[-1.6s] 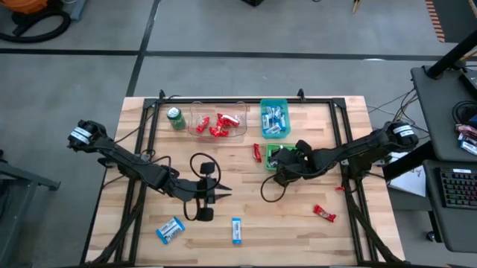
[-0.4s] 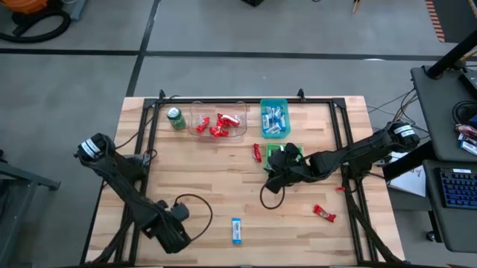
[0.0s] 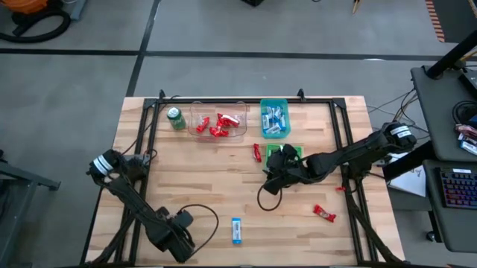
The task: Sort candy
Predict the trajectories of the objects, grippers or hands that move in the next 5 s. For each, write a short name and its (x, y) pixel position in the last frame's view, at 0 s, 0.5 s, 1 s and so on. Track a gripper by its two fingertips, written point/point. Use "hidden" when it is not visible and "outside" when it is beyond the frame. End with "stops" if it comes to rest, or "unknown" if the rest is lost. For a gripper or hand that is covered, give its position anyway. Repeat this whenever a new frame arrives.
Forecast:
blue and white candy bar: hidden hidden hidden hidden (210, 211) (209, 201) (209, 185) (241, 153) (255, 136) (269, 120) (273, 119)
robot's left gripper: (173, 230)/(176, 234) (174, 228)/(179, 235) (176, 231)/(177, 232) (190, 228)/(190, 228) (214, 215)/(214, 215) (219, 201)/(219, 201) (215, 186)/(215, 186) (249, 154)/(249, 154) (268, 128)/(268, 128) (276, 120)/(277, 123) (274, 121)/(277, 127)
robot's right gripper: (263, 170)/(268, 161) (262, 170)/(267, 161) (262, 171)/(267, 162) (263, 177)/(267, 167) (263, 177)/(267, 168) (264, 177)/(267, 168) (265, 178)/(269, 169) (272, 183)/(274, 173) (279, 172)/(281, 161) stops

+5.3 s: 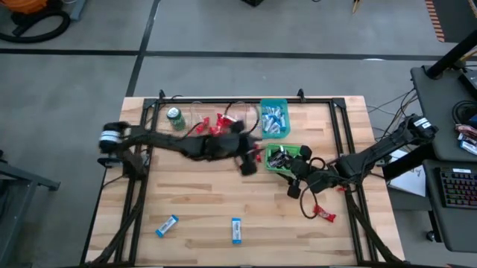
blue and white candy bar: (167, 226) hidden hidden hidden hidden (213, 204) (230, 205) (250, 206) (254, 203) hidden (274, 119)
robot's left gripper: (264, 139)/(266, 146) (222, 184)/(223, 191) (168, 217)/(172, 222) (166, 221)/(171, 228) (173, 220)/(174, 223) (210, 207)/(210, 208) (247, 211)/(247, 211) (254, 207)/(254, 207) (255, 200)/(253, 205) (235, 167)/(236, 177) (233, 172)/(234, 181)
robot's right gripper: (277, 172)/(281, 162) (270, 179)/(273, 169) (268, 179)/(271, 170) (267, 182)/(270, 172) (268, 183)/(271, 173) (273, 189)/(274, 178) (260, 211)/(258, 199) (254, 210)/(252, 199) (252, 204)/(252, 204) (276, 127)/(276, 127) (279, 117)/(284, 114)

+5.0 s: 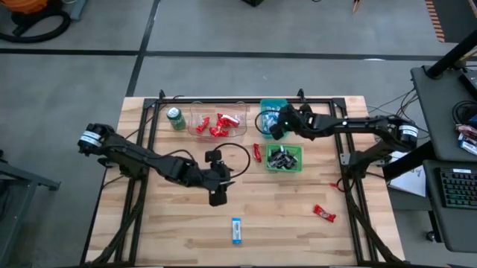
blue and white candy bar: (236, 230) (236, 230) (236, 230) (236, 230) (237, 230) (240, 229) (242, 225) (240, 222) (240, 221) (239, 219) (249, 184)
robot's left gripper: (233, 172)/(234, 181) (230, 199)/(229, 209) (237, 223)/(233, 231) (236, 225)/(230, 232) (237, 224)/(232, 230) (237, 223)/(236, 225) (238, 222)/(238, 222) (238, 215)/(238, 215) (235, 220)/(235, 220) (223, 231)/(223, 231) (227, 217)/(227, 217)
robot's right gripper: (279, 117)/(284, 114) (268, 135)/(272, 129) (267, 178)/(268, 171) (276, 203)/(275, 194) (275, 202)/(275, 193) (273, 201)/(273, 192) (266, 208)/(266, 200) (251, 215)/(251, 207) (242, 227)/(242, 219) (240, 221)/(240, 217) (245, 197)/(245, 196)

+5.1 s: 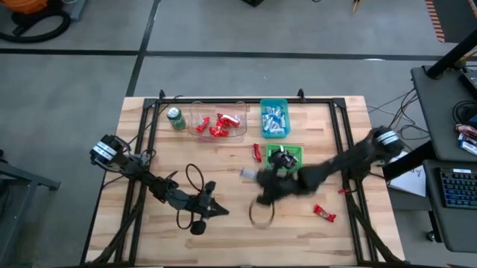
blue and white candy bar: (252, 175) hidden (272, 119) hidden (271, 121) stops
red wrapped candy: (324, 213) (324, 213) (324, 213) (324, 213) (324, 213) (324, 213) (324, 213) (324, 213) (324, 213) (306, 205) (274, 194)
robot's left gripper: (228, 214)/(228, 214) (231, 209)/(231, 209) (231, 205)/(231, 205) (232, 204)/(232, 204) (233, 200)/(233, 200) (235, 201)/(235, 201) stops
robot's right gripper: (253, 179)/(253, 178) (281, 114)/(281, 114) (275, 113)/(280, 110) (261, 146)/(263, 143) (268, 180)/(270, 176) (302, 198)/(305, 193) (321, 215)/(324, 209) (321, 216)/(324, 211) (321, 215)/(323, 211) (313, 209)/(313, 209) (273, 192)/(273, 192)

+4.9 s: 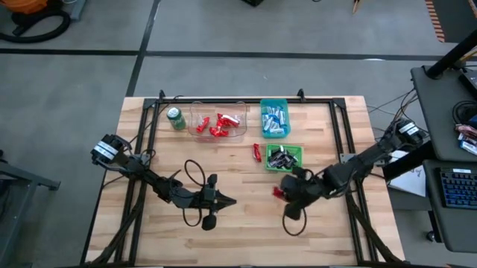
red wrapped candy: (282, 195) (241, 188) (232, 188) (232, 188) (232, 189) (233, 191) (234, 192) (229, 180) (220, 159) (212, 137) (208, 128)
robot's left gripper: (236, 202)/(236, 202) (239, 203)/(239, 203) (242, 204)/(242, 208) (238, 200)/(238, 210) (239, 192)/(238, 202) (230, 192)/(228, 200) (232, 196)/(232, 197) (226, 164)/(226, 164) (212, 134)/(212, 134) (209, 119)/(209, 119) (210, 121)/(213, 125)
robot's right gripper: (282, 197)/(282, 196) (253, 188)/(253, 188) (255, 189)/(255, 188) (256, 189)/(256, 188) (256, 189)/(256, 189) (256, 191)/(256, 190) (256, 191)/(256, 190) (256, 191)/(256, 190) (256, 190)/(256, 190) (257, 189)/(257, 189) (255, 182)/(256, 182)

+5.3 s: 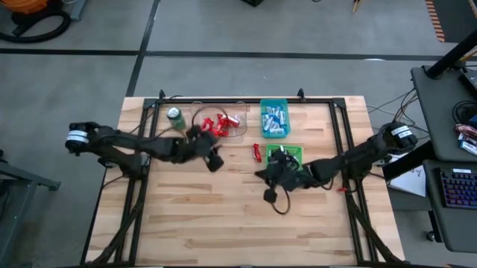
robot's left gripper: (218, 140)/(221, 144) (215, 171)/(217, 176) (211, 183)/(213, 188) stops
robot's right gripper: (254, 174)/(254, 174) (260, 153)/(260, 153) (256, 157)/(256, 157) (256, 158)/(256, 158) (248, 175)/(248, 175) (253, 147)/(253, 147) (255, 152)/(255, 151) (254, 159)/(254, 159) (243, 179)/(243, 179) (244, 168)/(244, 167) (255, 151)/(255, 149)

